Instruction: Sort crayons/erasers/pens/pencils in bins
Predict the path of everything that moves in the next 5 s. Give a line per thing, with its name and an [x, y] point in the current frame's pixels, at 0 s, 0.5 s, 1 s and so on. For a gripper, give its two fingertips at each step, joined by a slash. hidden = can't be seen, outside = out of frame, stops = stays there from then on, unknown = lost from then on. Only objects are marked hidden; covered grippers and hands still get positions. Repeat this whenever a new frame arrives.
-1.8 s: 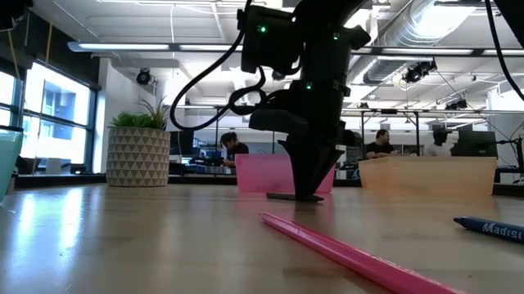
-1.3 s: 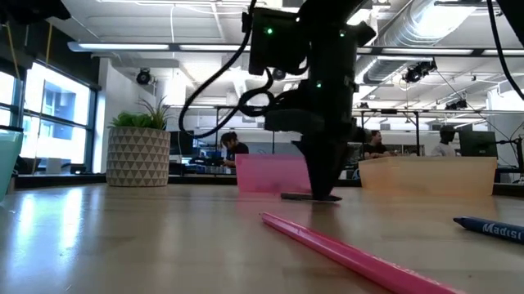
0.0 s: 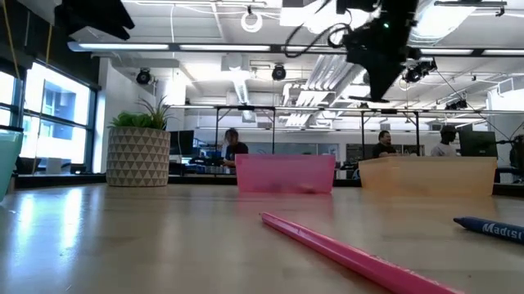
dark crayon: [368, 100] [408, 135] hidden hidden hidden hidden hidden hidden hidden hidden hidden
robot's left gripper: [129, 38]/[132, 29] [163, 36]/[168, 27] [189, 65]/[196, 58] [189, 90]/[197, 84] [150, 111]/[156, 108] [140, 115]/[142, 113] [140, 115]/[140, 112] [137, 115]/[135, 113] [133, 116]/[131, 114] [133, 116]/[133, 114] [122, 117]/[124, 114]
robot's right gripper: [374, 101]/[374, 101] [408, 135]/[408, 135] [428, 158]/[429, 158] [423, 154]/[430, 153] [388, 122]/[396, 124] [363, 94]/[373, 101] [332, 52]/[342, 63] [312, 69]/[327, 78] [279, 83]/[298, 90] [275, 127]/[301, 133] [270, 176]/[299, 180]

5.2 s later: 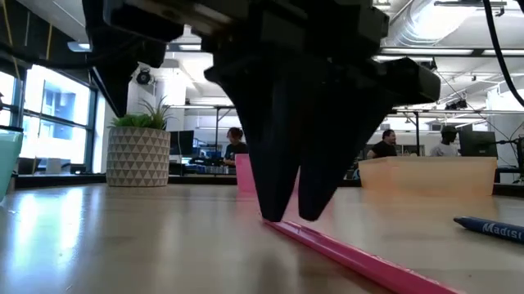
pink pencil: [362, 261] [381, 263] [394, 229] [407, 195] [420, 153] [432, 77] hidden hidden hidden hidden hidden
robot's left gripper: [121, 116]/[123, 114] [122, 116]/[124, 114] [123, 116]/[124, 114] [121, 115]/[122, 113] [120, 114]/[120, 111] [122, 114]/[122, 111] [124, 113]/[124, 111] [157, 102]/[157, 96] [173, 95]/[177, 87] [148, 106]/[153, 100] [114, 112]/[118, 111]
robot's right gripper: [277, 216]/[307, 216] [319, 242]/[345, 237] [346, 240]/[347, 240] [367, 236]/[367, 235] [408, 148]/[408, 148] [420, 69]/[421, 69] [484, 52]/[484, 52] outside outside outside outside

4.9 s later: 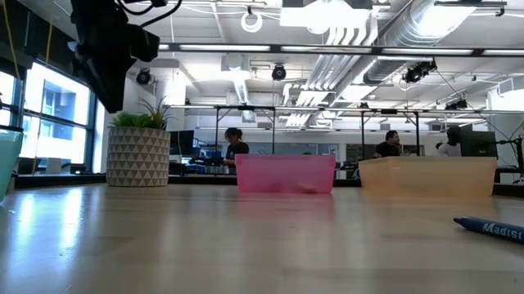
blue Madisi crayon: [493, 229] [493, 229] [493, 229] [493, 229] hidden hidden hidden hidden hidden hidden [506, 235]
robot's right gripper: outside [466, 18]/[481, 32] [457, 103]/[479, 115] [455, 199]/[482, 206] [487, 235]/[517, 239] [489, 169]/[498, 171] outside outside outside outside outside

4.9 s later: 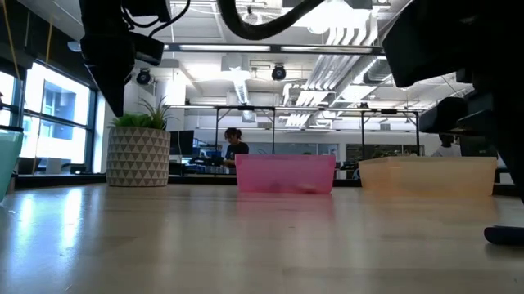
blue Madisi crayon: [508, 236] [498, 230] [391, 162] [358, 87] [387, 75] hidden hidden hidden hidden hidden hidden
robot's left gripper: [120, 116]/[120, 115] [125, 118]/[124, 117] [139, 115]/[137, 113] [158, 109]/[157, 106] [186, 97]/[186, 93] [200, 88]/[201, 83] [197, 80]/[198, 74] [161, 70]/[161, 59] [128, 54]/[124, 42] [116, 51]/[114, 48] [130, 56]/[130, 56]
robot's right gripper: outside outside [373, 162]/[373, 162] [351, 87]/[351, 87] [388, 68]/[388, 68] [401, 95]/[401, 95] [403, 152]/[403, 152] [397, 159]/[405, 159] [358, 111]/[367, 112] [340, 71]/[348, 74] [356, 15]/[361, 19]

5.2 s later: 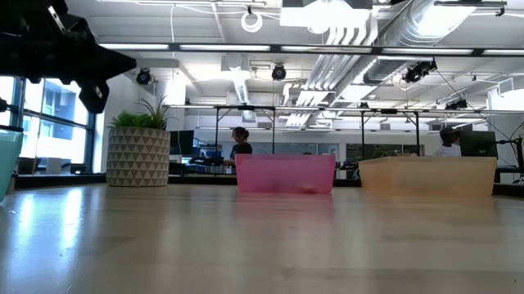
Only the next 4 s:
robot's right gripper: outside/[388, 3] [400, 27]/[402, 35] [396, 77]/[397, 84] [403, 103]/[403, 111] stops

